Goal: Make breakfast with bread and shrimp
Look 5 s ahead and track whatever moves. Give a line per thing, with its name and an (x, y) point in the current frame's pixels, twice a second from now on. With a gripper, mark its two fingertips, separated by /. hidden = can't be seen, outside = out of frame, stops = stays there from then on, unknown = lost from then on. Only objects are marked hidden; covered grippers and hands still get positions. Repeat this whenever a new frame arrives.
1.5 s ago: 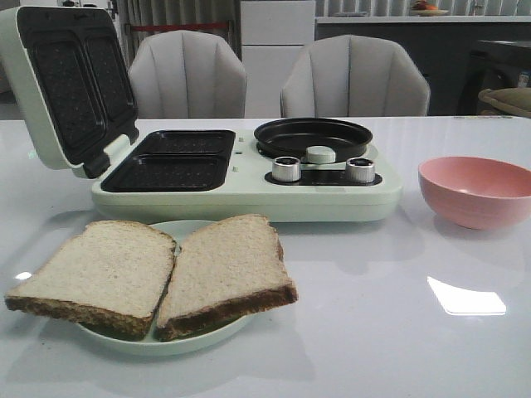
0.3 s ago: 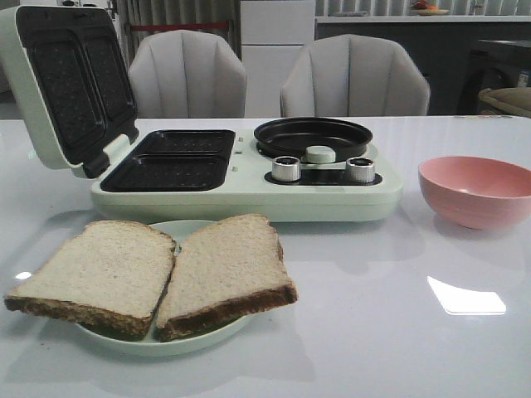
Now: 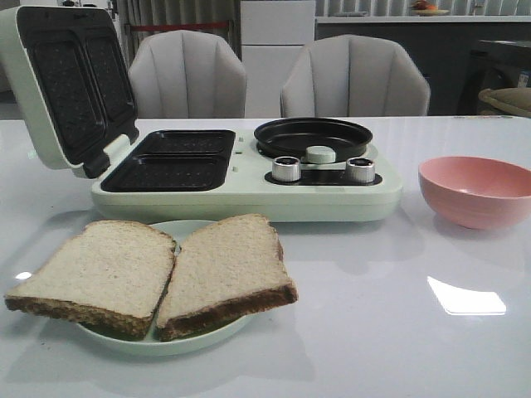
bread slice: (98, 277) (98, 277) (98, 277) (98, 277) (98, 277) (98, 277) (98, 277) (98, 277) (99, 276) (107, 260) (110, 230)
robot's left gripper: outside outside outside outside outside outside outside (43, 273)/(11, 350) (60, 262)/(26, 332) (77, 277)/(53, 324) (60, 262)/(51, 280)

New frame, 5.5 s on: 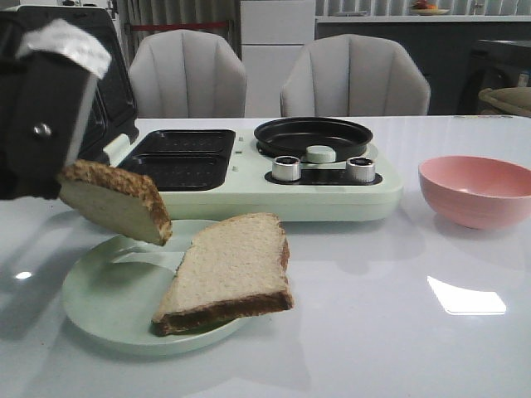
bread slice: (113, 200) (125, 20) (192, 15) (193, 57) (194, 100) (188, 125) (190, 130) (190, 134) (189, 138) stops
robot's left gripper: (49, 168)/(44, 186) outside outside (148, 63)/(149, 75) (163, 93)/(164, 103) (156, 135)/(157, 145) (161, 130)/(162, 142) (158, 111)/(164, 147) (141, 88)/(154, 132) outside/(151, 3) outside

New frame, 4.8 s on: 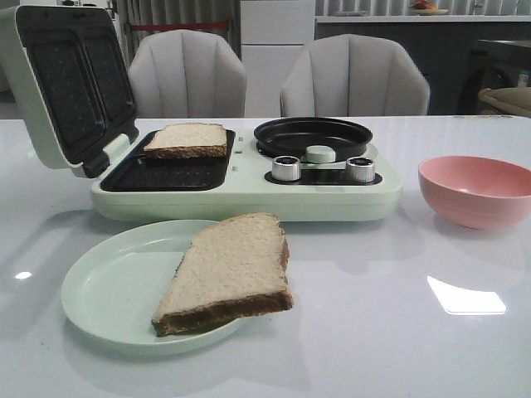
robot's right gripper: outside outside outside outside outside outside outside (338, 172)/(389, 207) (274, 204)/(313, 241) (256, 220)/(293, 255) (248, 235)/(277, 263)

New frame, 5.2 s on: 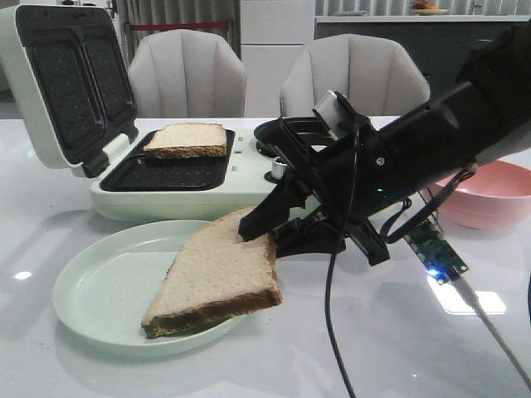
bread slice: (218, 274) (214, 233) (178, 119) (168, 92) (165, 128) (167, 143) (171, 150) (172, 156) stops
robot's right gripper: (244, 232)/(263, 251) (238, 192)/(254, 211) (217, 71)/(230, 94) (194, 49)/(209, 66) (183, 107)/(198, 120) (181, 117)/(205, 135) (182, 101)/(222, 117) (253, 62)/(295, 59) outside outside outside

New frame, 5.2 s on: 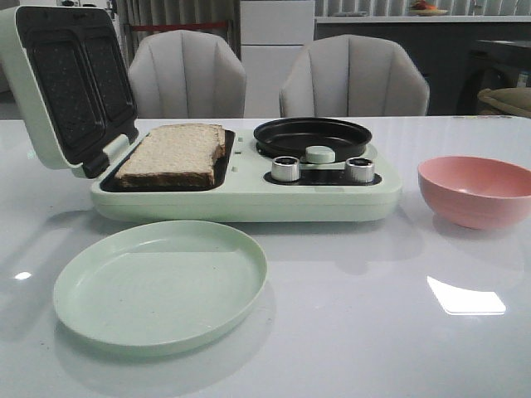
robot's left gripper: outside outside outside outside outside outside outside outside outside outside (6, 64)/(33, 27)

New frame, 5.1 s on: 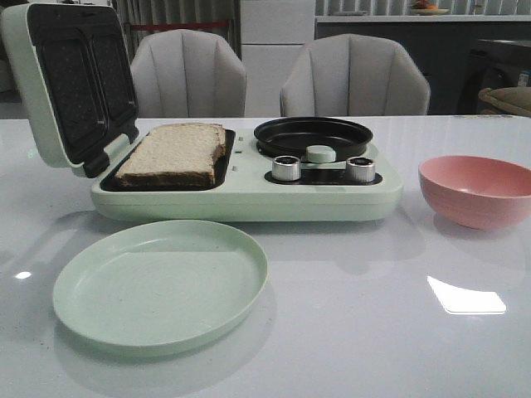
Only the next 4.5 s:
mint green sandwich maker lid: (72, 86) (135, 109) (163, 128) (166, 133) stops
robot's left gripper: (18, 51)/(38, 20) (105, 40)/(121, 12) (181, 72)/(203, 53) (157, 20)/(179, 6) outside outside stops

